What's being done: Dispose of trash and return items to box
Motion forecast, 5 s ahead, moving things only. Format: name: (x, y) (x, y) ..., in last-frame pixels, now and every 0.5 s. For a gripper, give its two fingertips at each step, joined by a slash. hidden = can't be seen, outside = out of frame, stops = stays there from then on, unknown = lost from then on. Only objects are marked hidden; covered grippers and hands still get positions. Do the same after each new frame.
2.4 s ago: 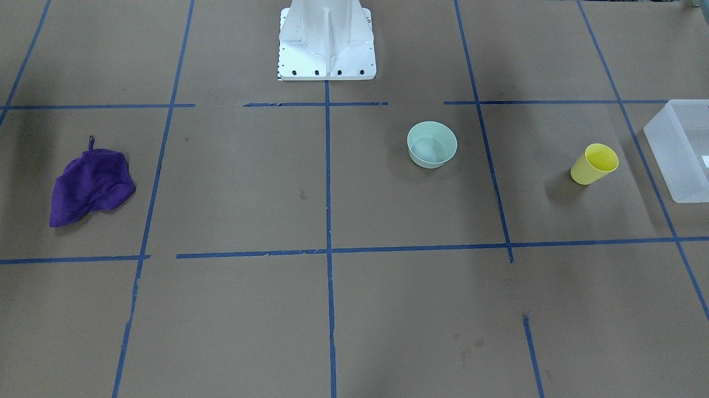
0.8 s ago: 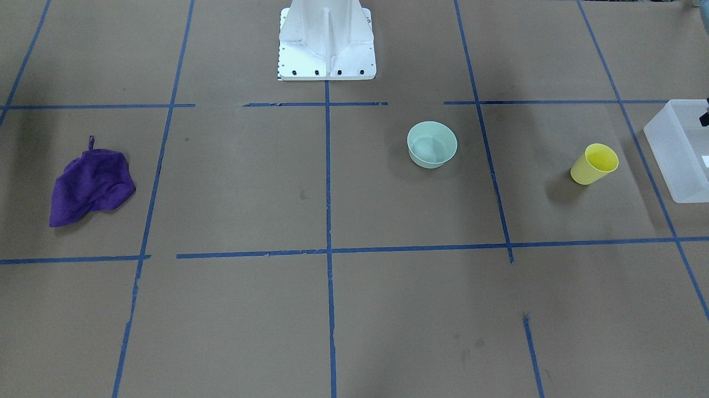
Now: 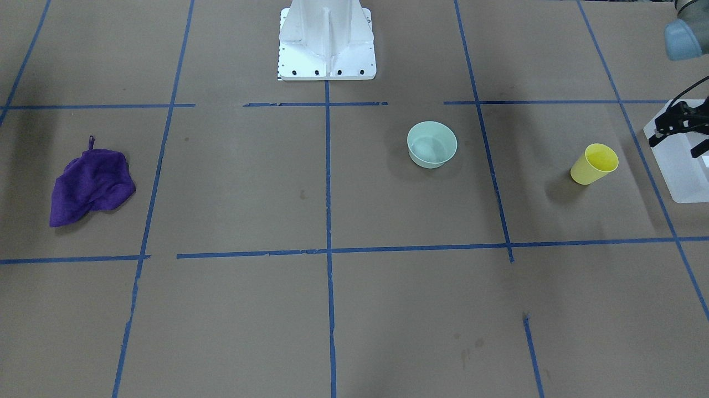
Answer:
yellow cup: (594, 164) (594, 164) (594, 164) (594, 164) hidden hidden hidden hidden (698, 160) stops
robot's left gripper: (693, 154)/(654, 144) (641, 163)/(607, 155) (631, 169)/(597, 162) (603, 176)/(586, 172) (616, 169)/(614, 169) outside outside outside outside outside outside/(705, 163)

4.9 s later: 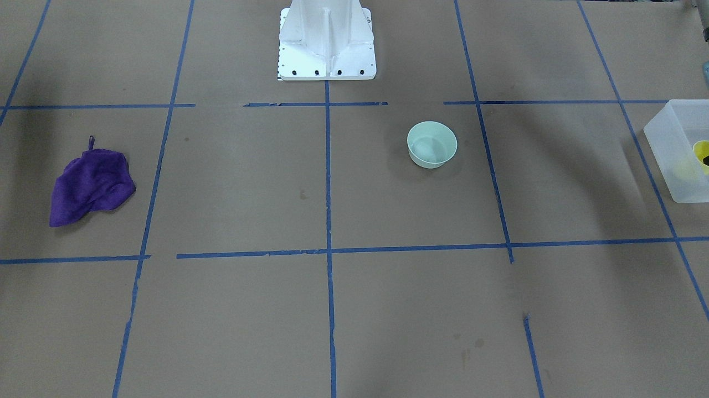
purple cloth: (92, 186) (92, 186) (92, 186) (92, 186) (94, 185) (49, 185) (16, 185) hidden hidden hidden hidden
pale green bowl: (432, 145) (432, 145) (432, 145) (432, 145) (432, 145) (432, 145) (432, 145) (432, 145) (432, 145) (431, 145) (487, 151)
robot's left gripper: outside/(704, 163) outside outside (661, 144)/(633, 141) (580, 140)/(555, 138) (513, 143)/(489, 144) (473, 151)/(449, 154) (463, 147)/(440, 150) (455, 150)/(445, 152) (449, 148)/(447, 148) (495, 164)/(494, 164)
robot's right gripper: outside outside (54, 172)/(17, 170) (103, 176)/(69, 170) (109, 175)/(92, 171) (63, 167)/(62, 167) outside outside outside outside outside

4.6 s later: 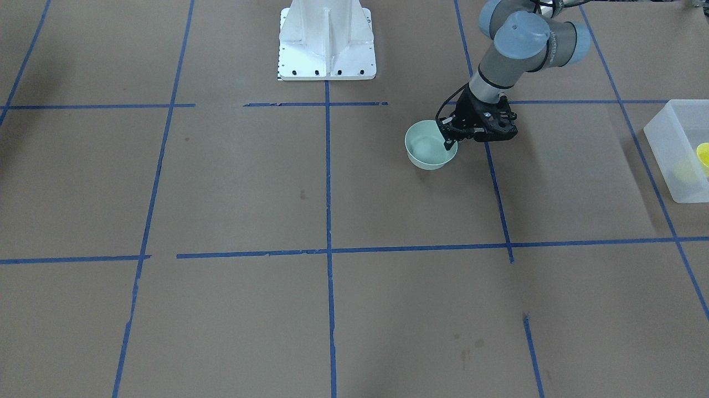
pale green bowl: (431, 145) (505, 153) (555, 158) hidden hidden hidden hidden hidden hidden hidden hidden
robot's left gripper: (454, 151)/(453, 151) (515, 164)/(514, 164) (656, 167)/(655, 166) outside outside outside outside outside outside outside outside/(678, 127)

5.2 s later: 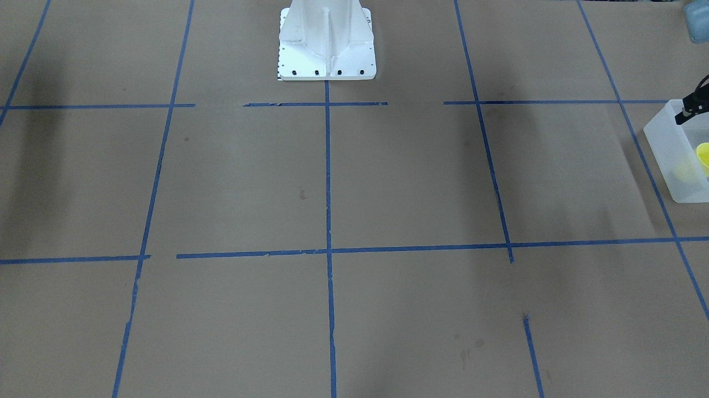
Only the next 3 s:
robot's left gripper: outside/(679, 121) outside outside outside outside outside outside

